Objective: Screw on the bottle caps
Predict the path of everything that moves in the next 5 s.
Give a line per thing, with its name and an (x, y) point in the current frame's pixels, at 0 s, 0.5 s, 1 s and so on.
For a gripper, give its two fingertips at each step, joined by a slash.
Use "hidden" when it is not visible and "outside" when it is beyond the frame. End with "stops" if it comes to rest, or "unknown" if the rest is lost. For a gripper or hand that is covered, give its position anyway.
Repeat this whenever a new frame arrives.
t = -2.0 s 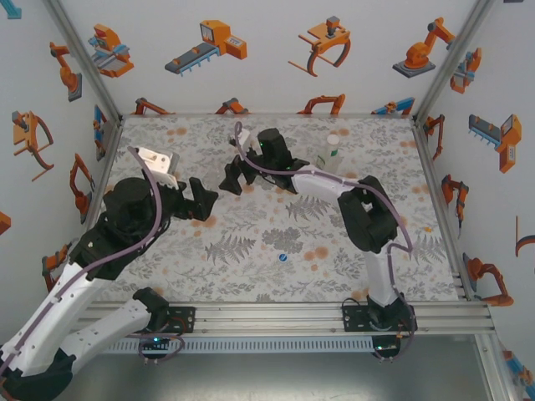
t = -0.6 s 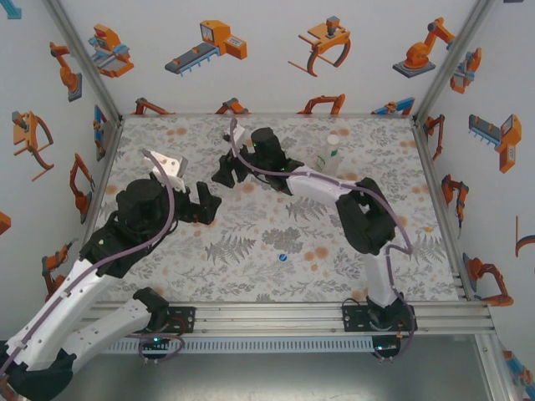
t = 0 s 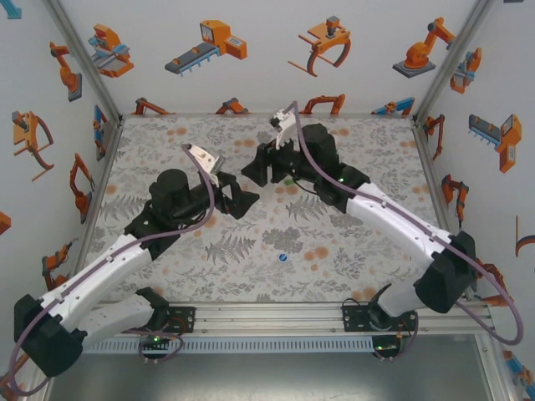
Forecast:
clear plastic bottle: (254, 168) (257, 170) (260, 171) (262, 173) (261, 172) (250, 171) (231, 169) (226, 172) (224, 175) (227, 176) (234, 181)
robot's left gripper: (237, 168)/(256, 184) (269, 165)/(283, 187) (276, 169)/(286, 188) (276, 172)/(284, 187) (269, 174)/(279, 188) (254, 168)/(266, 180) (230, 167)/(244, 178) (223, 172)/(238, 183) stops
robot's right gripper: (244, 155)/(257, 147) (260, 152)/(273, 150) (265, 152)/(277, 152) (265, 152)/(277, 153) (273, 153)/(289, 151) (289, 171)/(304, 169) (275, 228)/(288, 223) (274, 243)/(286, 239) (273, 246)/(284, 243) stops

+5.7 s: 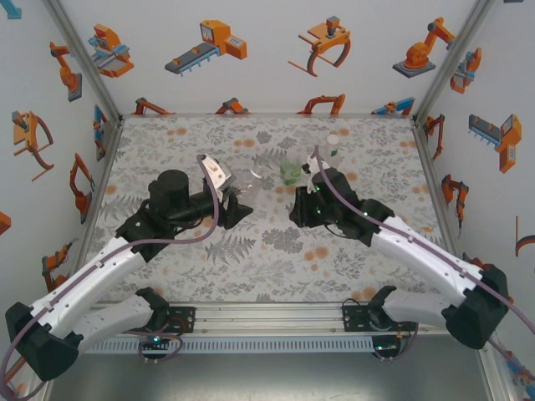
clear plastic bottle: (243, 187) (249, 203) (249, 215) (250, 216) (251, 216) (252, 217) (255, 220) (259, 225) (261, 234) (256, 234) (251, 227)
blue and white bottle cap: hidden (290, 205) (285, 210) (280, 209) (279, 209) (279, 211) (282, 215) (286, 219) (288, 227) (282, 228) (278, 223)
robot's left gripper: (245, 184)/(255, 199) (254, 196)/(258, 216) (254, 205)/(254, 227) (255, 207)/(255, 229) (257, 207)/(256, 229) (257, 209)/(256, 231) (261, 213)/(260, 235) (266, 220)/(263, 240) (267, 229)/(262, 247) (263, 228)/(259, 247) (261, 217)/(260, 238)
robot's right gripper: (290, 202)/(299, 200) (287, 195)/(293, 186) (283, 209)/(285, 196) (277, 207)/(277, 193) (274, 207)/(275, 193) (274, 210)/(274, 196) (276, 213)/(276, 200) (281, 219)/(280, 205) (282, 229)/(280, 215) (276, 224)/(277, 212) (273, 202)/(280, 205)

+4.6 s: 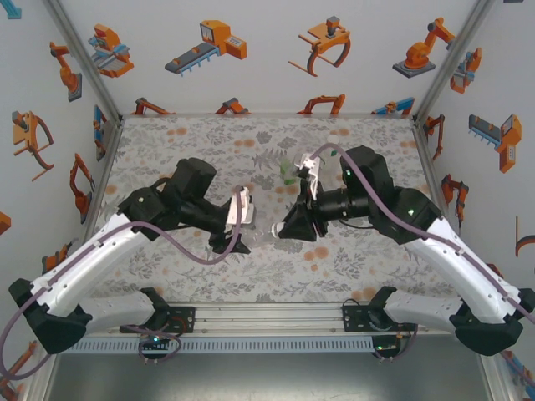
clear plastic bottle: (255, 234) (249, 225) (251, 220) (254, 218) (258, 217) (260, 218) (260, 219) (259, 220) (264, 229) (265, 236) (264, 238)
blue and white bottle cap: (281, 228) (277, 222) (278, 215) (281, 212) (284, 212) (286, 213) (286, 213) (284, 214) (292, 223) (294, 229) (291, 232)
robot's left gripper: (262, 226)/(258, 246) (262, 215)/(260, 236) (264, 209)/(263, 230) (267, 206)/(266, 227) (270, 209)/(268, 230) (271, 211)/(269, 232) (270, 211)/(268, 232) (269, 211)/(268, 232) (272, 222)/(267, 243) (271, 230)/(265, 250) (270, 232)/(264, 252)
robot's right gripper: (274, 220)/(276, 210) (276, 201)/(283, 205) (280, 194)/(289, 202) (279, 189)/(294, 199) (297, 195)/(309, 182) (284, 214)/(290, 190) (280, 213)/(284, 194) (280, 211)/(283, 198) (288, 228)/(288, 213) (290, 237)/(289, 221) (285, 240)/(283, 224)

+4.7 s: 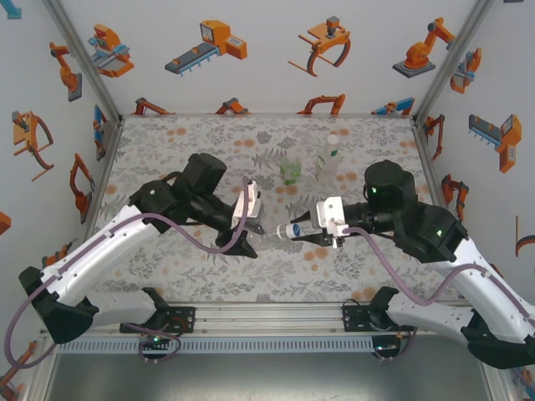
clear plastic bottle: (265, 237) (264, 239) (261, 234) (259, 228) (258, 222) (257, 216) (261, 220) (262, 224) (261, 222) (259, 218) (258, 215)
blue and white bottle cap: (293, 231) (290, 232) (287, 227) (286, 224) hidden hidden (286, 213) (286, 217) (285, 215) (284, 211) (284, 208)
robot's left gripper: (270, 231)/(265, 250) (270, 233)/(264, 252) (270, 230)/(265, 249) (263, 219)/(262, 239) (262, 215)/(262, 235) (267, 208)/(268, 229) (268, 211)/(267, 233) (268, 216)/(266, 237) (268, 217)/(265, 239) (267, 214)/(265, 236) (266, 206)/(267, 226)
robot's right gripper: (289, 238)/(287, 223) (285, 240)/(283, 225) (283, 234)/(282, 219) (280, 204)/(286, 200) (286, 197)/(292, 203) (286, 193)/(302, 206) (299, 194)/(312, 181) (284, 224)/(285, 197) (280, 227)/(279, 208) (279, 211)/(283, 199) (289, 188)/(294, 193)

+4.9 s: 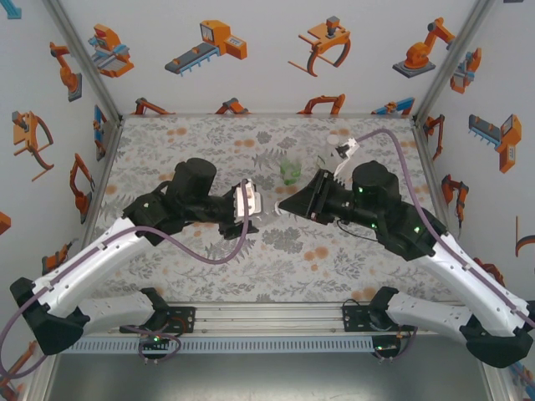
clear plastic bottle: (257, 215) (261, 217) (264, 219) (265, 222) (266, 225) (262, 218) (259, 211) (265, 211) (265, 220) (264, 223) (264, 224)
blue and white bottle cap: (283, 207) (286, 209) (289, 211) (289, 215) (290, 219) (287, 212) (283, 205) (288, 205) (288, 212) (287, 216) (286, 217)
robot's left gripper: (267, 206)/(267, 226) (270, 205)/(270, 225) (274, 212)/(272, 233) (274, 216)/(271, 238) (274, 217)/(271, 238) (272, 213)/(271, 234) (268, 206)/(270, 225) (274, 204)/(275, 225) (275, 213)/(272, 235) stops
robot's right gripper: (287, 188)/(294, 191) (285, 186)/(296, 195) (296, 198)/(309, 184) (283, 221)/(285, 199) (285, 223)/(286, 203) (284, 206)/(288, 196) (288, 185)/(294, 189) (292, 182)/(307, 185) (288, 210)/(293, 188) (281, 219)/(281, 199) (282, 221)/(282, 203)

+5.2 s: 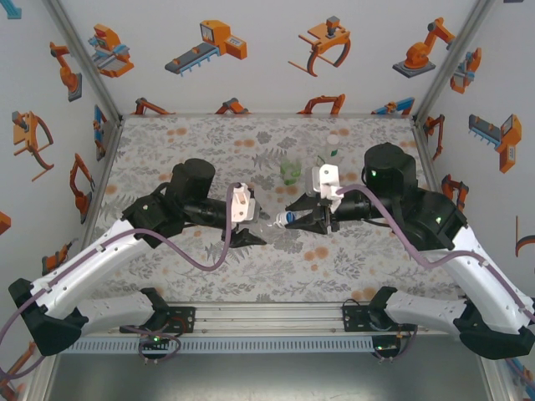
clear plastic bottle: (263, 225) (263, 214) (265, 210) (266, 217) (263, 224) (262, 224) (263, 220) (265, 217) (266, 213) (265, 218) (263, 223)
blue and white bottle cap: (286, 217) (286, 208) (288, 204) (289, 210) (287, 218) (285, 217) (286, 213) (288, 209) (290, 205) (288, 211) (286, 216)
robot's left gripper: (274, 218)/(271, 239) (273, 206)/(274, 226) (272, 204)/(274, 224) (278, 211)/(276, 232) (273, 217)/(270, 238) (274, 218)/(270, 240) (273, 204)/(274, 225) (273, 202)/(275, 221) (276, 203)/(277, 223) (274, 214)/(271, 236) (274, 215)/(271, 237)
robot's right gripper: (282, 219)/(282, 204) (290, 185)/(297, 184) (295, 180)/(304, 188) (293, 197)/(303, 179) (284, 225)/(283, 204) (282, 222)/(281, 207) (287, 187)/(294, 183) (297, 181)/(303, 187) (303, 176)/(317, 171) (287, 217)/(288, 191) (283, 222)/(282, 199)

